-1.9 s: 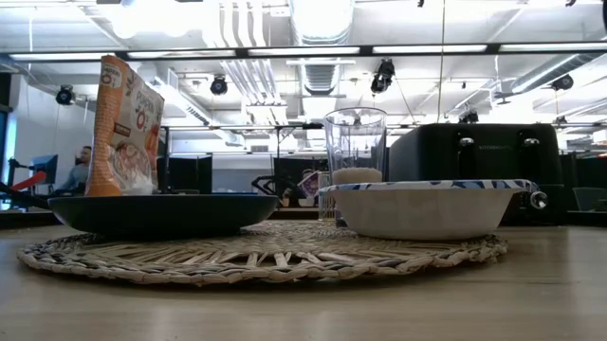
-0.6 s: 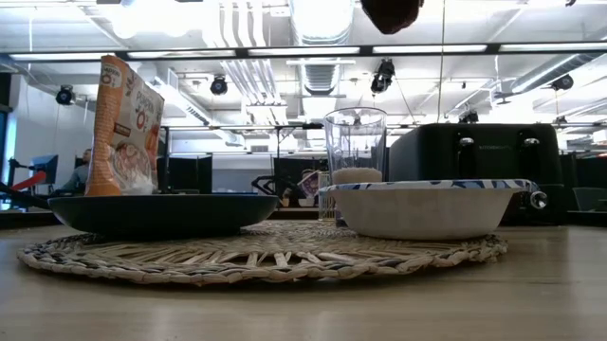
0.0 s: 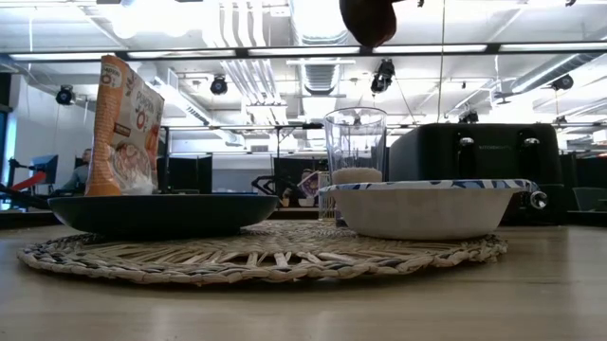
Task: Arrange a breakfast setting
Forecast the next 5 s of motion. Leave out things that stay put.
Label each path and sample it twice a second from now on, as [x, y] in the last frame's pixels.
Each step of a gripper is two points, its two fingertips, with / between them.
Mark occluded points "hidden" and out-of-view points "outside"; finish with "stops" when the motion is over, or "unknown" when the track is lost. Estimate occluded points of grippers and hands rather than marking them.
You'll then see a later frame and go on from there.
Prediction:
red apple: [368, 16] [322, 1] [294, 1] hidden hidden hidden hidden hidden hidden [101, 172] [136, 188]
robot's left gripper: outside [267, 2]/outside outside outside outside outside outside outside outside outside outside/[242, 11]
robot's right gripper: [378, 1]/[383, 3] outside outside outside outside outside/[297, 1] outside/[299, 2] outside/[299, 3] [311, 36]/[311, 41] [300, 67]/[299, 70] [365, 37]/[363, 42]

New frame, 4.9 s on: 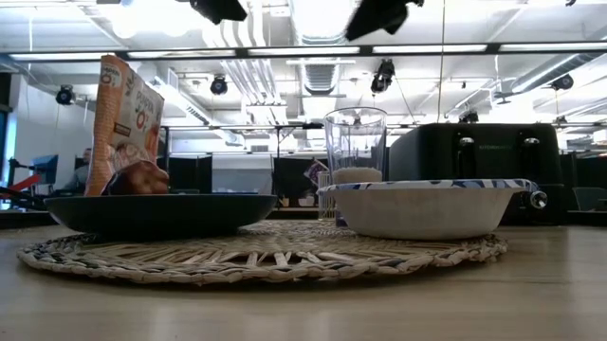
robot's left gripper: [227, 2]/[244, 13] [254, 17]/[267, 26] [227, 105]/[224, 106] [175, 125]/[163, 123] [139, 125]/[122, 119] [129, 123]/[110, 117] [128, 127]/[107, 122] [114, 125]/[83, 119] [144, 138]/[110, 136] [152, 174]/[107, 181] [145, 195]/[108, 204]
robot's right gripper: [347, 37]/[346, 41] [406, 31]/[404, 38] [433, 29]/[435, 35] [471, 80]/[475, 84] [482, 131]/[487, 135] [492, 154]/[499, 157] stops

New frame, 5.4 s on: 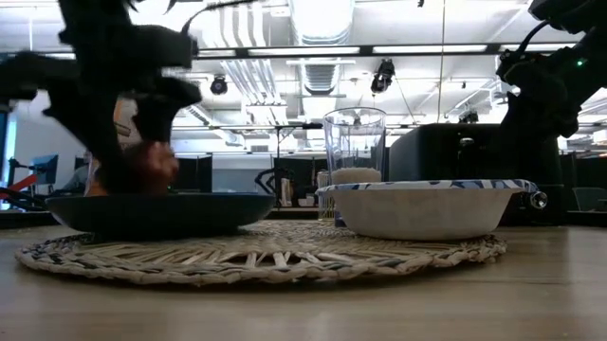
red apple: [138, 171] [233, 145] [276, 162] [289, 184] [285, 197] [287, 198] [295, 205] stops
robot's left gripper: [159, 175]/[122, 182] [242, 140]/[230, 151] [285, 155]/[278, 169] [301, 176]/[293, 188] [293, 193]/[282, 199] [298, 187]/[289, 197] [302, 156]/[295, 161] [329, 109]/[334, 115] [352, 116]/[363, 123] [362, 135]/[379, 139] [353, 141]/[371, 143]

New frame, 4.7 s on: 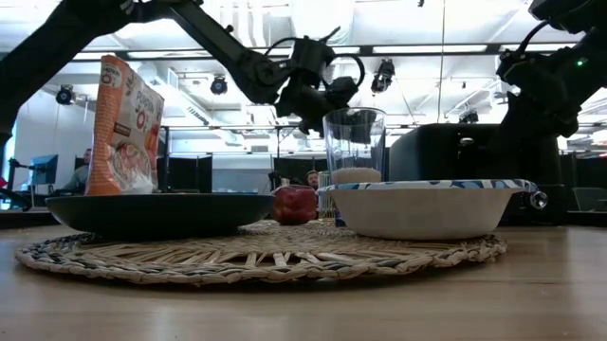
robot's left gripper: [358, 137]/[376, 140] [351, 142]/[366, 144] [358, 144]/[363, 144] [364, 136]/[364, 136] [361, 126]/[361, 126] [361, 125]/[361, 125] [362, 123]/[362, 123] [362, 123]/[362, 123] [351, 139]/[351, 139] [358, 137]/[360, 137] [350, 136]/[362, 133]
robot's right gripper: [490, 150]/[497, 154] [490, 150]/[497, 154] [490, 150]/[497, 154] [490, 150]/[497, 154] [485, 147]/[494, 152] [470, 131]/[482, 141] stops

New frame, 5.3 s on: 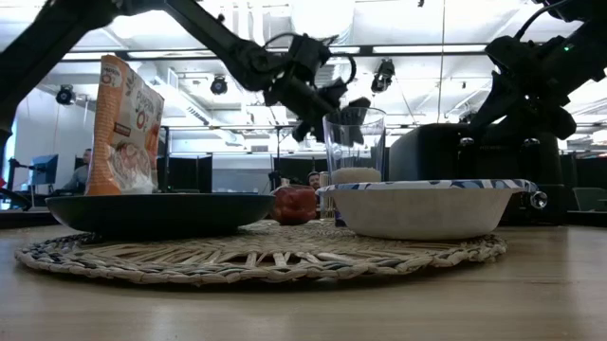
white paper bowl with blue rim: [425, 208] [425, 208] [425, 208] [425, 208] [425, 208] [425, 208] [425, 208] [427, 200] [428, 188] [425, 193] [422, 196]
metal spoon: hidden hidden hidden [350, 160] [349, 147] [347, 126] [362, 91] [372, 72] hidden hidden hidden
robot's left gripper: [356, 141]/[367, 138] [357, 151]/[368, 149] [359, 156]/[366, 155] [362, 153]/[362, 153] [356, 105]/[356, 105] [356, 94]/[356, 94] [371, 50]/[371, 50] [368, 12]/[368, 12] outside outside outside
robot's right gripper: [470, 131]/[482, 142] [470, 131]/[482, 142] [470, 131]/[482, 142] [470, 131]/[482, 142] [470, 131]/[482, 142] [471, 132]/[482, 142] [473, 134]/[482, 143] [464, 127]/[472, 136] [461, 132]/[470, 138] [462, 128]/[468, 137] [463, 125]/[466, 134]

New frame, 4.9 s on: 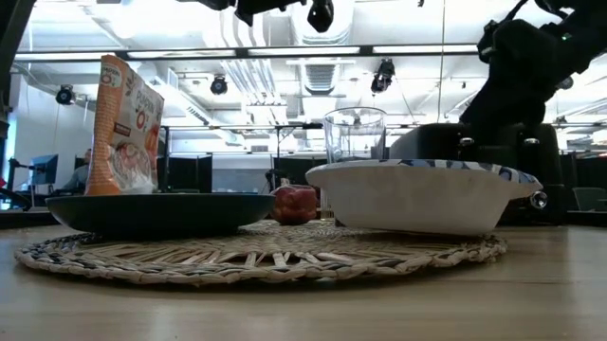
metal spoon: hidden hidden hidden hidden hidden hidden hidden [459, 126] [495, 134] [542, 161] [560, 207]
robot's right gripper: [461, 124]/[465, 133] [469, 103]/[463, 115] [510, 164]/[478, 162] [496, 196]/[463, 189] [485, 222]/[451, 213] [465, 222]/[452, 217] [453, 216]/[452, 215] [453, 171]/[452, 171] [484, 122]/[485, 122] [552, 163]/[553, 164] [569, 222]/[570, 223]

